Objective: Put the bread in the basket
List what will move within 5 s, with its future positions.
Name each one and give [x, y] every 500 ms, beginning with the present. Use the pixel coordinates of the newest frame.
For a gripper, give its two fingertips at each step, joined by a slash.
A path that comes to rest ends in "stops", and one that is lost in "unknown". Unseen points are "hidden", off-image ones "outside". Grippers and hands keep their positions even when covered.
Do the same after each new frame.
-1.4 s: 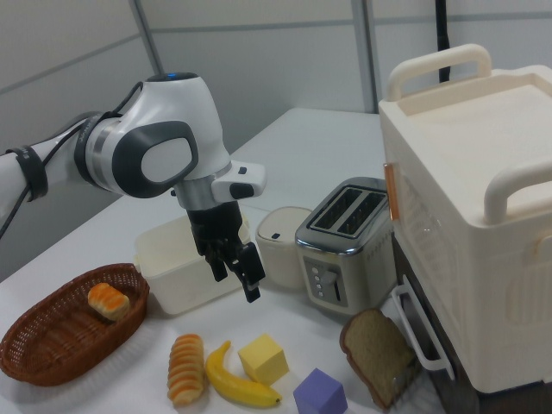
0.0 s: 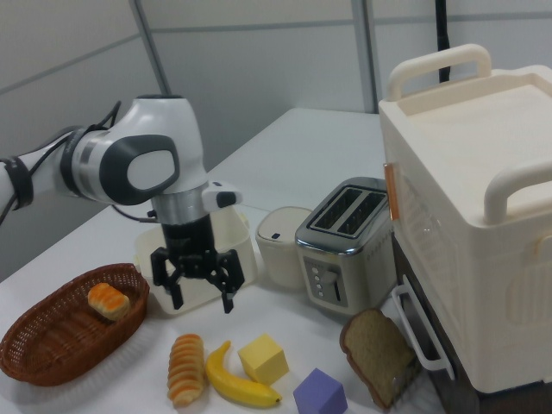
long ridged bread roll: [185, 369] [185, 369] [187, 368] [189, 367] [191, 360] [190, 364] [190, 369] [180, 357] [165, 336] [143, 331] [117, 332]
yellow banana: [235, 386] [235, 386] [238, 381] [244, 375] stops
gripper: [229, 311]/[182, 308] [195, 347]/[148, 350] [213, 370]/[170, 376] [207, 373]/[179, 378] [200, 355]/[175, 359] [180, 326]/[154, 329] [199, 338]/[160, 338] [205, 365]/[171, 362] [190, 361]/[185, 360] [142, 301]/[136, 300] [96, 304]/[80, 297]

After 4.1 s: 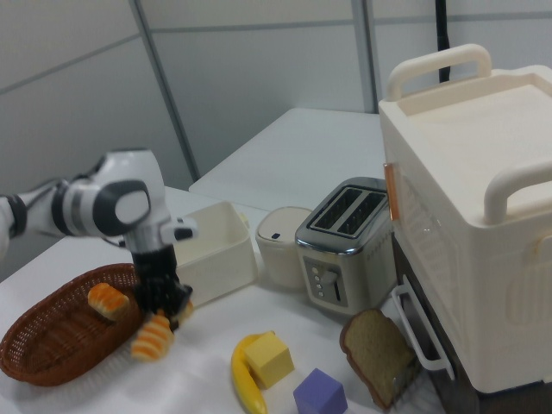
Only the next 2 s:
long ridged bread roll: [161, 330] [135, 331] [109, 332] [90, 333] [90, 333]
gripper: [177, 336]/[172, 335] [126, 301]/[117, 298] [96, 303]/[75, 294] [106, 301]/[85, 293] [178, 287]/[153, 274]

